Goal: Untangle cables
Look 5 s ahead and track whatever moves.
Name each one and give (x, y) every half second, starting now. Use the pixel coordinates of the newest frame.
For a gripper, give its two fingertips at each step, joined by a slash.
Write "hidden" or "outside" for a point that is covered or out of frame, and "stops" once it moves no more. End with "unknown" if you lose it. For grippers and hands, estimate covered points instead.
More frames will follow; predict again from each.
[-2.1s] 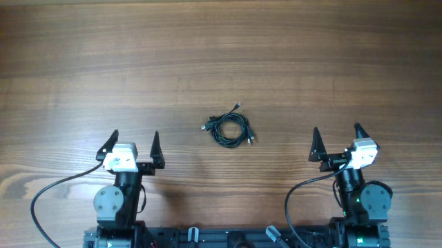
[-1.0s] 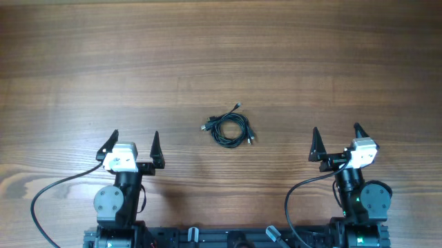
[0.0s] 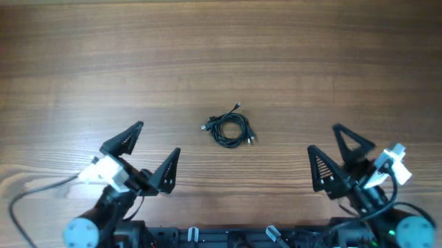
thin black cable: (229, 127) (229, 127) (229, 127) (229, 127) (229, 127) (234, 104) (243, 59) (284, 72) (272, 64) (242, 87) (254, 98)
thin black USB cable: (229, 129) (229, 129) (229, 129) (229, 129) (229, 129) (225, 127) (215, 120) (278, 153) (255, 119) (250, 129) (250, 129)
thick black cable: (229, 131) (229, 131) (229, 131) (229, 131) (229, 131) (225, 129) (215, 124) (289, 167) (258, 137) (250, 141) (250, 141)
robot's left gripper: (142, 122)/(177, 146) (176, 117)/(199, 108) (156, 129)/(185, 112) (138, 133)/(163, 109) (138, 133)/(163, 109) (163, 135)/(189, 116) (173, 133)/(200, 116) (177, 130)/(204, 115) (184, 126)/(212, 114) (184, 133)/(213, 118) (186, 130)/(213, 114)
robot's right gripper: (311, 145)/(333, 125) (291, 114)/(312, 117) (237, 132)/(261, 132) (215, 141)/(232, 135) (224, 145)/(230, 141) (197, 108)/(197, 108) (265, 17)/(265, 17) outside outside (291, 33)/(304, 36) (259, 57)/(300, 64)

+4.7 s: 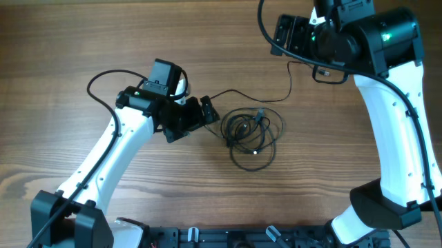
thin black cable: (254, 98) (254, 98) (223, 79) (188, 63) (146, 59) (128, 43) (113, 35) (103, 40) (93, 45) stops
thick black cable: (250, 141) (250, 141) (240, 138) (233, 136) stops
robot's left gripper: (189, 132)/(218, 118) (199, 131)/(216, 121) (225, 102)/(225, 102) (176, 13)/(176, 13) outside outside (11, 45)/(45, 24) (97, 31)/(126, 24) (120, 44)/(146, 39) (156, 55)/(175, 44) (146, 49)/(166, 46)
robot's right gripper: (276, 40)/(319, 47) (256, 61)/(295, 67) (257, 64)/(296, 70) (233, 97)/(267, 100) (232, 109)/(264, 113) (231, 107)/(263, 112) (234, 114)/(267, 119) (236, 117)/(268, 121) (235, 116)/(268, 121) (234, 114)/(266, 118) (234, 114)/(266, 118)

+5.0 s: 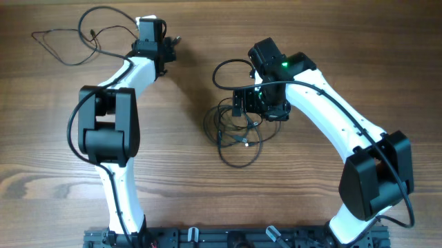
thin black cable: (93, 45) (93, 45) (68, 50) (62, 48) (62, 48) (62, 48) (62, 48) (62, 48) (63, 46) stops
robot's left gripper: (146, 49)/(166, 46) (162, 47)/(177, 51) (116, 49)/(117, 49) (78, 44)/(109, 33) (158, 89)/(181, 72) (107, 59)/(138, 38) (104, 56)/(104, 56) (110, 69)/(110, 69) (107, 49)/(107, 49) (127, 62)/(154, 42) (149, 109)/(173, 85)
robot's right gripper: (234, 114)/(266, 118) (235, 116)/(267, 120) (237, 120)/(269, 124) (235, 119)/(268, 123) (245, 109)/(277, 114) (255, 101)/(288, 107) (254, 102)/(287, 107) (254, 102)/(287, 107) (255, 102)/(287, 108) (254, 98)/(287, 104) (223, 123)/(253, 111)

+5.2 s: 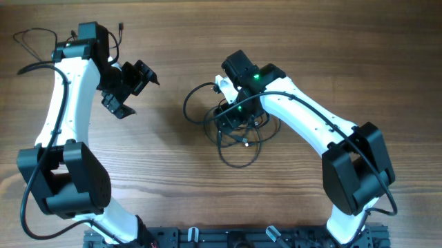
thin black USB cable: (244, 122) (247, 124) (262, 63) (268, 74) (273, 85) (278, 96) (278, 92) (279, 87) (282, 84) (260, 65) (217, 38)
thick black cable: (233, 136) (233, 136) (214, 136) (216, 147) (219, 158) (221, 168) (221, 168) (221, 168) (221, 168) (214, 160) (203, 146)
robot's left gripper: (136, 111)/(158, 84) (136, 111)/(159, 85) (185, 114)/(214, 96) (185, 113)/(214, 96) (192, 108)/(222, 93) (226, 99)/(250, 91) (281, 94)/(291, 106) (285, 80)/(292, 84) (288, 84)/(288, 84) (257, 30)/(257, 30) outside
robot's right gripper: (219, 128)/(241, 116) (227, 122)/(227, 122) (302, 19)/(303, 19) outside outside outside outside outside outside outside/(353, 19) (276, 48)/(314, 58)

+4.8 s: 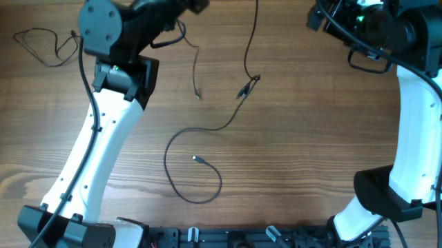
thin black USB cable: (222, 38) (209, 38) (200, 38) (146, 41) (132, 51) (119, 72) (89, 87) (64, 93) (56, 97) stops
thick black cable: (204, 148) (202, 143) (200, 143) (220, 140) stops
robot's left gripper: outside outside outside outside outside (98, 21)/(98, 21) (58, 37)/(58, 36) outside outside/(5, 49) (20, 85)/(33, 63) (45, 125)/(68, 101)
robot's right gripper: (310, 16)/(350, 36) (251, 65)/(284, 70) (231, 76)/(250, 81) (296, 90)/(296, 90) (264, 87)/(293, 97) (249, 92)/(277, 105) (268, 102)/(299, 115) (268, 105)/(299, 117) (268, 106)/(299, 119) (267, 107)/(298, 119) (259, 94)/(289, 106)

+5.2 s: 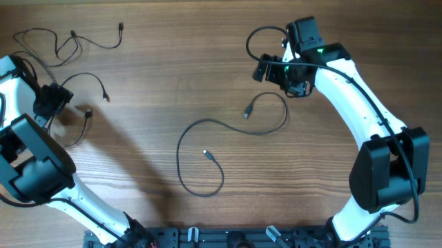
thin black USB cable: (55, 99) (55, 99) (55, 99) (55, 99) (55, 97) (58, 92) (65, 86) (68, 87) (67, 88) (66, 92) (59, 103)
robot's left gripper: (47, 128)/(68, 102) (50, 132)/(70, 107) (50, 132)/(70, 107) (44, 142)/(64, 116) (45, 158)/(58, 133) (93, 116)/(93, 116) (82, 107)/(79, 76) (51, 75)/(64, 60) (60, 76)/(71, 65) (57, 82)/(57, 82) (25, 99)/(27, 95)
robot's right gripper: (254, 76)/(283, 87) (252, 65)/(280, 76) stops

